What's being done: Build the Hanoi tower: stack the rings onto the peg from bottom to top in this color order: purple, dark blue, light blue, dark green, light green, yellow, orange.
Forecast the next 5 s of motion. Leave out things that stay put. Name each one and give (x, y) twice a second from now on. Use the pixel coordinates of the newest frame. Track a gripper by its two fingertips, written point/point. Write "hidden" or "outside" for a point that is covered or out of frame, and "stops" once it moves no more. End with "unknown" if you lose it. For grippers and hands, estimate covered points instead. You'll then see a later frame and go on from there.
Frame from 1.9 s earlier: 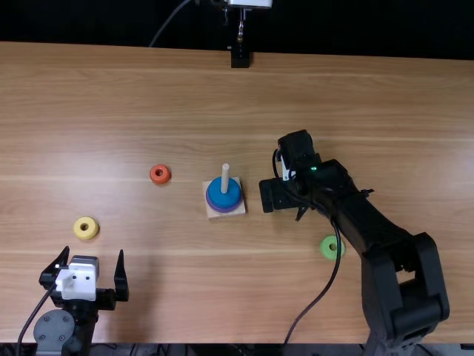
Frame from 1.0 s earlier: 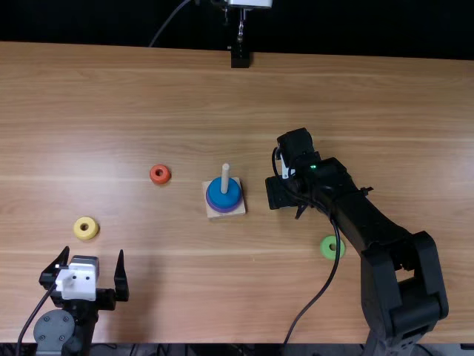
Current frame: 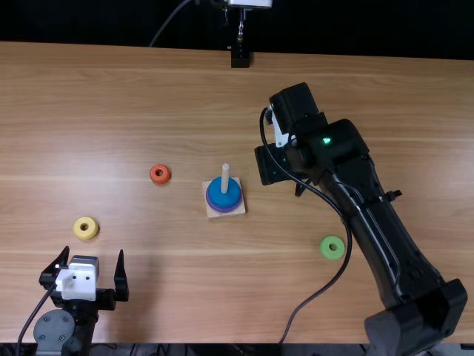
light blue ring: (281, 162) (254, 152) (237, 154) (231, 158) (227, 160) (225, 163) (225, 170) (225, 179) (225, 187) stops
robot's right gripper: (258, 165)/(290, 157) (232, 157)/(266, 145) (218, 163)/(251, 149) (214, 164)/(246, 150) (211, 167)/(242, 153) (210, 169)/(241, 155) (209, 170)/(239, 156) (201, 179)/(239, 161) (199, 179)/(241, 159) (202, 171)/(247, 154) (251, 141)/(298, 134)

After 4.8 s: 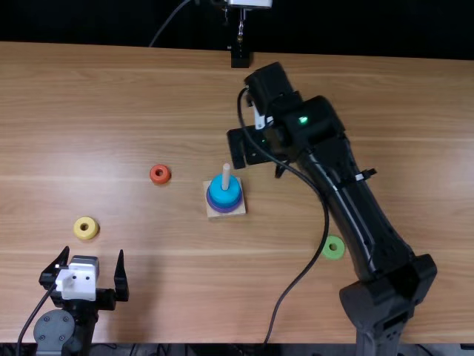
robot's right gripper: (235, 150)/(282, 140) (279, 138)/(326, 136) (306, 146)/(350, 149) (319, 165)/(362, 168) (326, 186)/(368, 189) (325, 183)/(366, 185) (321, 191)/(362, 193) (320, 179)/(360, 181) (320, 180)/(360, 181) (320, 181)/(360, 183) (321, 184)/(359, 186)

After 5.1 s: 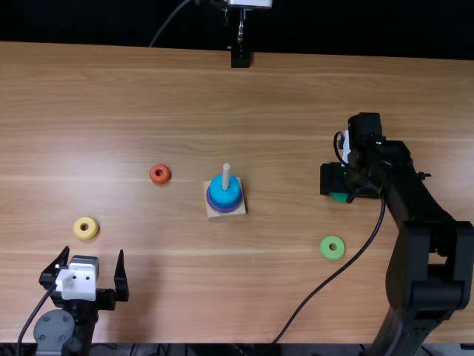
dark green ring: (341, 190) (342, 182) (342, 174) (305, 165) hidden hidden hidden hidden hidden hidden (225, 184)
robot's right gripper: (324, 185)/(356, 186) (327, 185)/(353, 186) (323, 168)/(351, 167) (283, 163)/(312, 154) (239, 154)/(268, 139) (216, 158)/(244, 141) (211, 163)/(238, 146) (212, 166)/(238, 149) (210, 167)/(237, 151) (209, 170)/(235, 154) (208, 181)/(241, 160)

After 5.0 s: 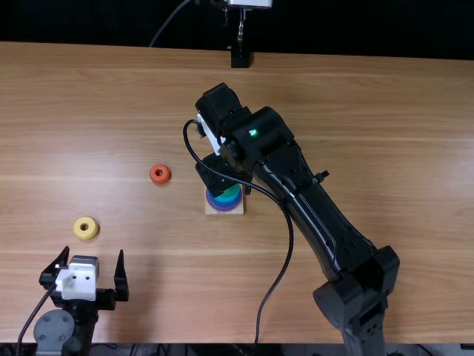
light green ring: hidden hidden hidden (333, 248) (333, 248) (333, 248) (333, 248) (333, 248) (333, 248) (321, 235) (306, 218)
robot's right gripper: (208, 181)/(241, 160) (197, 165)/(236, 141) (225, 147)/(271, 126) (281, 189)/(326, 176) (301, 236)/(344, 229) (311, 237)/(353, 235) (312, 239)/(354, 237) (311, 246)/(353, 244) (313, 248)/(350, 247) (320, 249)/(344, 248) (305, 243)/(329, 238)

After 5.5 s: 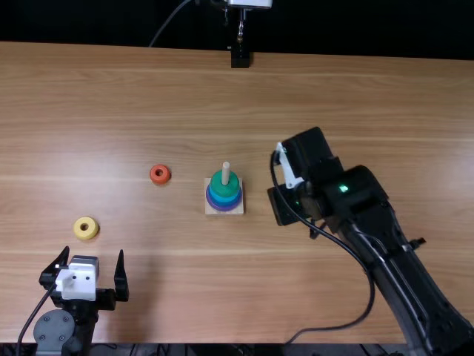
light green ring: (292, 202) (254, 177) (234, 168) (229, 166) (226, 165) (225, 174) (225, 179) stops
robot's right gripper: (273, 204)/(299, 194) (239, 183)/(265, 172) (216, 174)/(242, 162) (212, 173)/(237, 162) (211, 173)/(236, 162) (210, 174)/(235, 162) (203, 175)/(240, 159) (201, 143)/(244, 126) (299, 123)/(352, 117) (358, 173)/(413, 174) (364, 215)/(418, 217)

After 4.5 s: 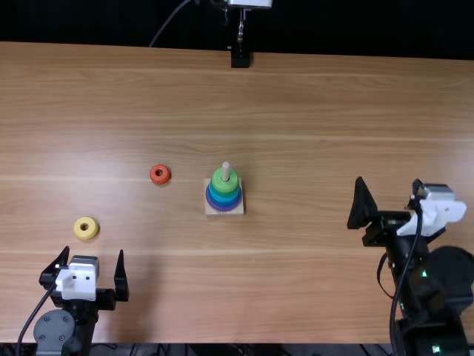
robot's left gripper: (72, 248)/(123, 252) (72, 248)/(123, 252) (72, 248)/(123, 252) (72, 248)/(123, 252) (72, 248)/(123, 252) (72, 248)/(123, 252) (72, 248)/(123, 252) (72, 248)/(123, 252) (67, 249)/(117, 251) (31, 224)/(87, 218) (52, 233)/(101, 227)
robot's right gripper: (359, 176)/(414, 176) (364, 217)/(419, 219) (355, 236)/(406, 238) (348, 240)/(396, 242) (345, 245)/(395, 246) stops

